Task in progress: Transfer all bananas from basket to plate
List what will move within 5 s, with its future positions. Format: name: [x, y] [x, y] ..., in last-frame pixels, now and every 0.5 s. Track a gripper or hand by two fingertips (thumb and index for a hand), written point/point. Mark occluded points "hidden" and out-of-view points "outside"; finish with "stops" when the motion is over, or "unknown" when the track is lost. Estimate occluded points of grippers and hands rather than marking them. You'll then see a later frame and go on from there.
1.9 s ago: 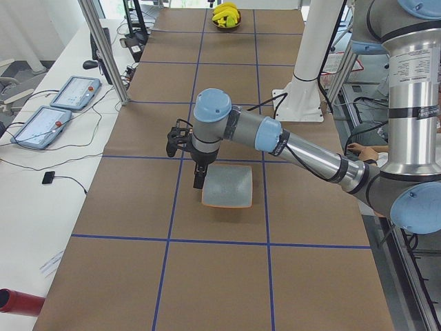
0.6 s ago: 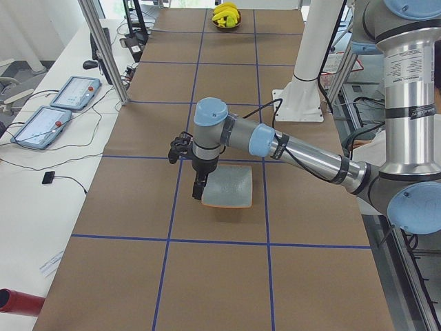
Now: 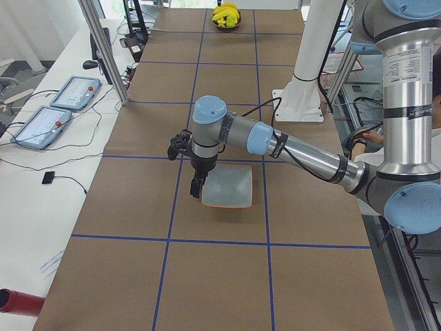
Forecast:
human hand: [360, 133]/[354, 137] [356, 142]/[351, 146] [354, 146]/[350, 149] stops
robot's right gripper: [221, 8]/[220, 3] [227, 9]/[226, 4] [231, 9]/[230, 3] [237, 10]/[237, 3] [241, 10]/[241, 3] [242, 9]/[242, 4] [241, 10]/[241, 6] [239, 12]/[240, 8] [238, 12]/[239, 9] stops

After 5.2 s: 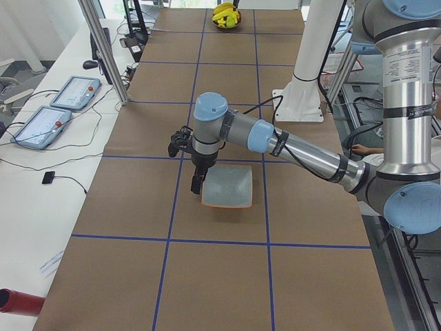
long yellow banana: [226, 10] [226, 10] [226, 10] [225, 9] [223, 8] [218, 7] [211, 5] [204, 6] [198, 21] [199, 34] [201, 51]
robot's left gripper: [197, 193]/[204, 173] [197, 193]/[204, 173] [197, 193]/[204, 173] [197, 192]/[204, 172] [196, 191]/[204, 172] [197, 191]/[204, 171] [196, 190]/[204, 170] [190, 173]/[195, 153] [186, 138]/[187, 120] [192, 107]/[189, 89] [199, 89]/[191, 73]
robot's right gripper: [236, 13]/[238, 10] [236, 13]/[238, 11] [236, 13]/[237, 12] [233, 11]/[233, 10] [232, 8]/[233, 6] [230, 4]/[231, 3] outside [214, 3]/[215, 3] [206, 16]/[207, 16] [207, 30]/[207, 31] [211, 46]/[211, 47]

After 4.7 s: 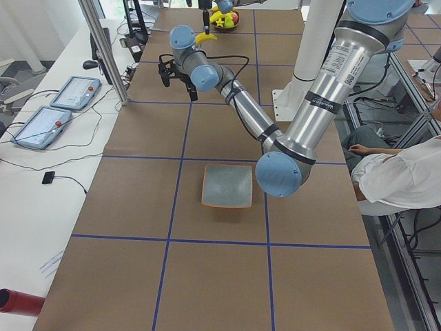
long yellow banana: [201, 39] [202, 59] [203, 62] [205, 63] [207, 65] [207, 64] [207, 65] [207, 67] [210, 80] [219, 123] [228, 165]
robot's left gripper: [193, 100]/[189, 83] [203, 83]/[193, 68] [203, 74]/[191, 61] [201, 74]/[189, 61] [202, 73]/[191, 61] [202, 73]/[193, 62] [200, 70]/[195, 66] [200, 71]/[195, 66] [204, 87]/[200, 81] [207, 130]/[204, 124] [214, 173]/[211, 167]
robot's right gripper: [208, 35]/[209, 36] [212, 51]/[212, 52] [219, 59]/[218, 59] [220, 57]/[220, 58] [222, 59]/[221, 61] [222, 58]/[222, 59] [222, 58]/[222, 60] [223, 53]/[222, 57] [220, 48]/[219, 51] [213, 42]/[214, 43] [208, 35]/[210, 34]

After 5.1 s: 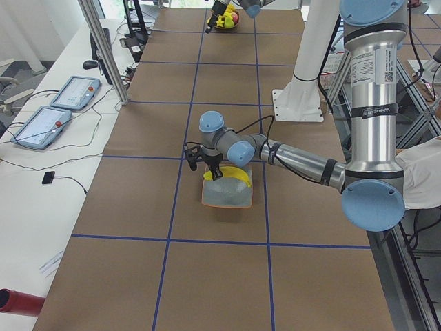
long yellow banana: [229, 174] [229, 188] stops
robot's left gripper: [215, 180]/[212, 174] [216, 194]/[213, 188] [217, 199]/[213, 191] [218, 191]/[211, 175] [209, 156]/[201, 140] [206, 144]/[198, 128] [206, 142]/[197, 126] [206, 140]/[197, 125] [207, 139]/[198, 123] [207, 137]/[198, 122] [208, 135]/[198, 120]
robot's right gripper: [208, 34]/[210, 33] [209, 28]/[211, 26] [208, 24]/[210, 21] [211, 16]/[213, 13] [218, 10]/[218, 6] [224, 12]/[224, 7] [226, 12]/[227, 7] [224, 13]/[226, 8] [225, 18]/[227, 13] stops

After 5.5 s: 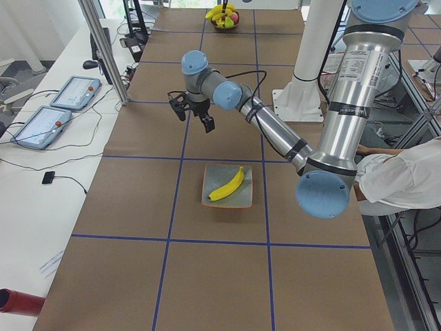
curved yellow banana: [217, 11] [210, 12] [203, 14] [203, 30] [206, 38] [209, 46] [210, 50] [209, 50] [209, 50] [209, 51] [209, 55]
robot's left gripper: [208, 132]/[197, 116] [201, 121]/[191, 107] [198, 99]/[186, 86] [199, 80]/[187, 66] [199, 70]/[187, 55] [201, 65]/[190, 50] [202, 63]/[192, 48] [201, 63]/[191, 47] [198, 60]/[192, 50] [198, 59]/[193, 52] [198, 63]/[194, 56]
robot's right gripper: [225, 14]/[225, 11] [221, 5]/[221, 2] [210, 15]/[210, 14] [208, 33]/[209, 32] [216, 47]/[218, 47] [218, 53]/[220, 53] [216, 53]/[218, 54] [216, 51]/[219, 52] [216, 51]/[219, 52] [216, 50]/[220, 51] [213, 42]/[220, 46]

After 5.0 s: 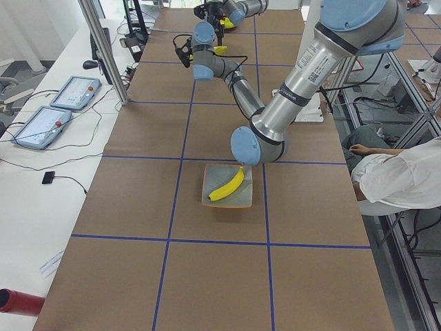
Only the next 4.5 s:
curved yellow banana: [209, 52] [210, 88] [210, 123] [210, 158] [214, 164] [217, 170] [223, 177] stops
robot's left gripper: [198, 63]/[194, 55] [194, 91]/[188, 83] [193, 137]/[187, 131] [202, 168]/[196, 163] [207, 177]/[201, 171] [210, 180]/[203, 174] [215, 188]/[209, 183] [220, 190]/[211, 180] [219, 175]/[208, 162] [207, 151]/[194, 137]
robot's right gripper: [213, 43]/[220, 47] [214, 36]/[220, 41] [211, 35]/[216, 39] [210, 36]/[215, 40] [210, 36]/[215, 40] [211, 36]/[216, 40] [211, 36]/[216, 39] [211, 34]/[216, 37] [208, 27]/[214, 31] [215, 15]/[217, 15]

